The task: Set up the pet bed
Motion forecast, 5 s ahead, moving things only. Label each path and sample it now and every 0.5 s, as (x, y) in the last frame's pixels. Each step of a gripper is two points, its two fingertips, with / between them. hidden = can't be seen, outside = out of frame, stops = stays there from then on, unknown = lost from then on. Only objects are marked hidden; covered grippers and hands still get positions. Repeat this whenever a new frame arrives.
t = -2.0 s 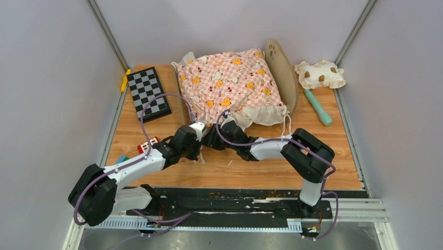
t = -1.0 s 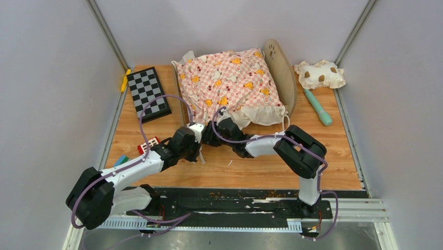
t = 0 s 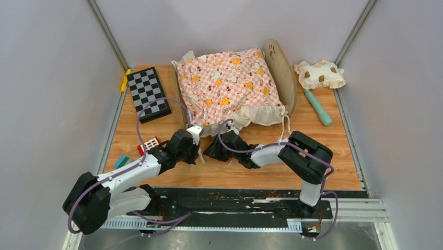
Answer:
robot's left gripper: (198, 156)/(198, 156) (198, 159)/(198, 159) (202, 154)/(202, 154) (198, 150)/(199, 150) (197, 149)/(198, 149) (195, 149)/(198, 151) (192, 145)/(199, 150) (187, 141)/(197, 146) (180, 147)/(189, 148) (172, 147)/(183, 147) (170, 146)/(180, 146)
robot's right gripper: (204, 153)/(210, 155) (209, 151)/(215, 153) (212, 151)/(217, 153) (215, 151)/(220, 153) (217, 151)/(223, 153) (218, 151)/(223, 154) (220, 148)/(226, 150) (223, 146)/(230, 145) (205, 149)/(211, 146) (194, 154)/(201, 153) (194, 155)/(201, 156)

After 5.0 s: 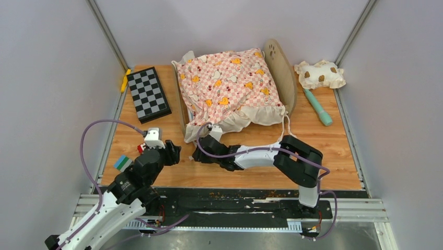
robot's right gripper: (194, 155)/(200, 156) (191, 155)/(197, 155) (193, 152)/(200, 153) (198, 152)/(199, 153) (198, 152)/(199, 152) (200, 155)/(200, 155) (218, 156)/(220, 153) (226, 148)/(234, 144) (200, 148)/(208, 141) (199, 147)/(205, 140) (205, 145)/(208, 141)

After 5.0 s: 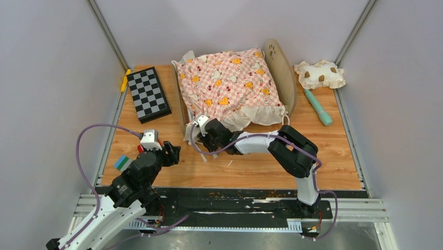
robot's left gripper: (167, 147)/(180, 146) (167, 147)/(180, 146) (167, 147)/(180, 146) (167, 147)/(180, 146) (167, 146)/(180, 146) (167, 146)/(180, 146) (167, 146)/(179, 146) (159, 145)/(172, 143) stops
robot's right gripper: (205, 145)/(208, 142) (208, 147)/(209, 147) (202, 148)/(202, 147) (201, 150)/(201, 149) (200, 149)/(200, 149) (202, 156)/(203, 144) (212, 164)/(204, 154) (209, 155)/(199, 150) stops

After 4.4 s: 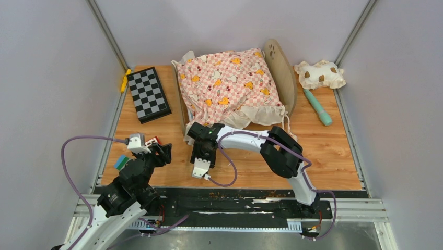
robot's left gripper: (158, 145)/(171, 143) (157, 144)/(170, 143) (157, 144)/(170, 143) (157, 144)/(170, 143) (157, 144)/(169, 143) (157, 144)/(170, 143) (157, 144)/(170, 143) (159, 143)/(171, 142) (172, 144)/(181, 144) (186, 147)/(194, 148) (185, 152)/(193, 149)
robot's right gripper: (207, 155)/(197, 152) (208, 154)/(199, 152) (204, 154)/(194, 152) (205, 156)/(195, 154) (204, 155)/(195, 153) (204, 155)/(198, 155) (204, 156)/(203, 156) (202, 160)/(201, 160) (203, 162)/(203, 162) (201, 158)/(200, 157) (201, 157)/(201, 156)

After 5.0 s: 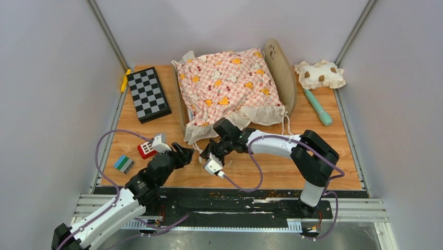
robot's left gripper: (184, 152)/(193, 149) (187, 150)/(192, 146) (188, 149)/(192, 145) (190, 149)/(194, 145) (192, 146)/(195, 142) (196, 145)/(196, 145) (194, 142)/(194, 142) (193, 142)/(193, 142) stops
robot's right gripper: (201, 157)/(200, 156) (201, 157)/(200, 157) (201, 157)/(200, 157) (201, 158)/(200, 157) (201, 158)/(200, 158) (201, 158)/(200, 157) (201, 154)/(201, 154) (197, 146)/(197, 145) (195, 140)/(196, 139) (197, 145)/(197, 145) (195, 148)/(196, 148)

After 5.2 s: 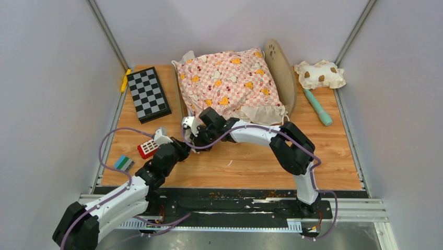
robot's left gripper: (191, 143)/(191, 143) (191, 143)/(191, 143) (189, 143)/(189, 143) (186, 144)/(190, 142) (181, 145)/(188, 141) (176, 154)/(180, 151) (176, 152)/(181, 148) (179, 146)/(186, 141) (181, 146)/(186, 142) (183, 144)/(185, 142) (185, 142)/(185, 142)

